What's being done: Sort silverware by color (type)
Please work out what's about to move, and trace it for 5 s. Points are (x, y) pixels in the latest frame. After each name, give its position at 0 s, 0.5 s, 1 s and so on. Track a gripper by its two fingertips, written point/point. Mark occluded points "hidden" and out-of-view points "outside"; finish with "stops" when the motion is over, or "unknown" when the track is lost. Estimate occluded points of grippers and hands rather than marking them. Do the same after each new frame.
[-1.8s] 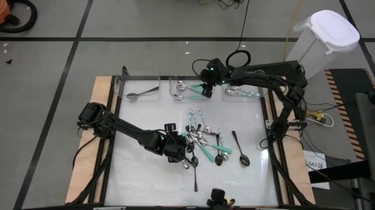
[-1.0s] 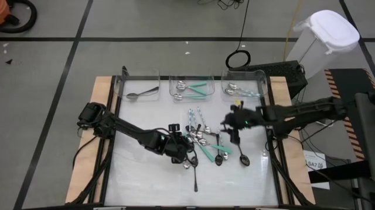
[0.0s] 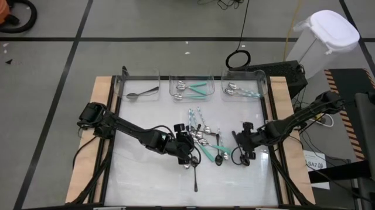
black spoon: (241, 151) (241, 151) (241, 151) (241, 151) (233, 142) (224, 134) (219, 128) (215, 123) (211, 122) (208, 123) (204, 123)
robot's left gripper: (193, 138)/(194, 145) (193, 138)/(195, 145) (194, 137)/(194, 145) (194, 137)/(194, 145) (194, 137)/(195, 145) (192, 129)/(195, 135) (189, 120)/(193, 126) (193, 118)/(198, 125) (198, 120)/(202, 126) (200, 122)/(202, 124) (201, 123)/(201, 124)
robot's right gripper: (239, 146)/(238, 140) (234, 151)/(234, 145) (237, 147)/(240, 143) (239, 147)/(241, 144) (234, 141)/(234, 141) (220, 132)/(220, 131) (216, 120)/(216, 120) (211, 119)/(211, 119) stops

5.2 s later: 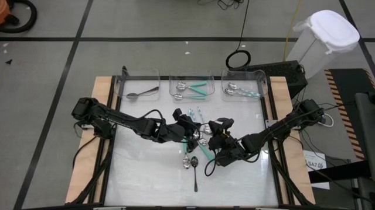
black spoon: (203, 124) (199, 120) (198, 118) (199, 117) (199, 114) (198, 111) (198, 109) (197, 107) (197, 105) (200, 107) (203, 105)
robot's left gripper: (201, 124)/(201, 124) (195, 122)/(195, 122) (184, 119)/(184, 119) (188, 126)/(188, 126) (185, 129)/(185, 129) (188, 119)/(188, 120) (192, 121)/(192, 121) (192, 119)/(192, 119) (190, 114)/(190, 115) (195, 117)/(195, 118) (194, 115)/(194, 115)
robot's right gripper: (209, 121)/(210, 120) (209, 122)/(213, 116) (207, 132)/(211, 125) (201, 138)/(204, 131) (200, 131)/(201, 123) (201, 121)/(201, 115) (204, 114)/(202, 109) (200, 113)/(199, 108) (200, 112)/(198, 107) (200, 108)/(199, 103) (201, 106)/(200, 104)

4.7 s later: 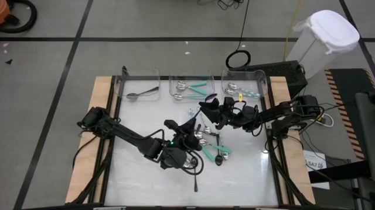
black spoon: (201, 107) (204, 104) (203, 102) (192, 96) (177, 86) (166, 79) (155, 72) (152, 76) (149, 82) (148, 79) (148, 78)
robot's left gripper: (195, 117)/(195, 117) (193, 114)/(194, 114) (190, 119)/(196, 125) (165, 118)/(170, 123) (174, 131)/(176, 134) (172, 141)/(172, 143) (160, 136)/(161, 138) (156, 134)/(157, 135) (148, 116)/(149, 118) (140, 99)/(144, 103) (143, 108)/(147, 112)
robot's right gripper: (201, 107)/(199, 103) (202, 104)/(202, 104) (201, 104)/(201, 103) (182, 101)/(183, 101) (168, 82)/(168, 82) (155, 77)/(155, 77) (156, 72)/(156, 72) (150, 76)/(150, 76) (150, 86)/(150, 86) (149, 79)/(150, 78) (147, 78)/(148, 78)

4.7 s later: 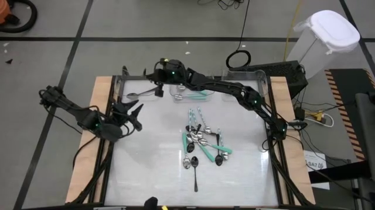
black spoon: (147, 78) (149, 79) (150, 80) (151, 82) (152, 84) (148, 86) (144, 88) stops
robot's left gripper: (140, 100)/(144, 104) (145, 112)/(149, 116) (146, 113)/(150, 117) (146, 113)/(150, 117) (146, 113)/(150, 117) (146, 113)/(150, 117) (146, 113)/(150, 118) (147, 117)/(151, 121) (151, 122)/(154, 126) stops
robot's right gripper: (147, 76)/(147, 75) (147, 79)/(147, 79) (149, 80)/(149, 80) (152, 82)/(152, 81) (152, 83)/(153, 82) (152, 85)/(153, 81) (155, 87)/(156, 82) (185, 121)/(184, 116) (201, 151)/(200, 147) (204, 152)/(205, 147) (199, 155)/(201, 149)

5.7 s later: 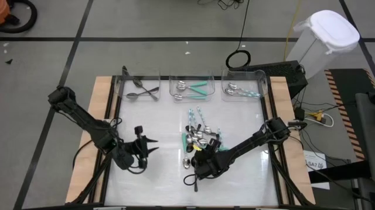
teal-handled spoon: (200, 149) (197, 151) (200, 146) (197, 137) (193, 128) (188, 118) (184, 106) (185, 88) (185, 80) (187, 80) (189, 83)
robot's left gripper: (159, 141)/(159, 147) (162, 142)/(163, 148) (164, 138)/(165, 143) (166, 131)/(167, 137) (167, 128)/(168, 133) (170, 124)/(171, 129) (170, 119)/(171, 125) (173, 115)/(173, 120) stops
robot's right gripper: (202, 155)/(205, 148) (203, 154)/(204, 152) (205, 148)/(206, 146) (204, 141)/(205, 139) (202, 131)/(203, 129) (197, 120)/(198, 117) (195, 109)/(196, 106) (195, 89)/(195, 87) (194, 79)/(194, 77) (195, 80)/(195, 78) (195, 83)/(196, 80)

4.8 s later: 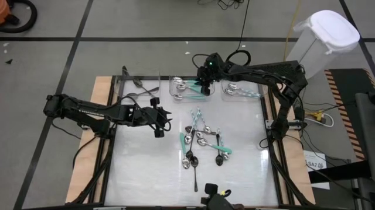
robot's left gripper: (171, 113)/(172, 118) (171, 113)/(172, 118) (171, 113)/(172, 118) (171, 113)/(172, 118) (171, 114)/(172, 119) (171, 114)/(172, 119) (171, 114)/(172, 119) (172, 115)/(172, 120) (173, 115)/(174, 120) (182, 117)/(183, 122) (187, 120)/(190, 127)
robot's right gripper: (195, 83)/(195, 81) (195, 85)/(196, 83) (196, 86)/(196, 84) (196, 86)/(196, 83) (196, 86)/(196, 84) (196, 88)/(196, 85) (194, 91)/(194, 86) (200, 120)/(199, 115) (201, 134)/(202, 129) (200, 142)/(200, 136) (206, 136)/(207, 131)

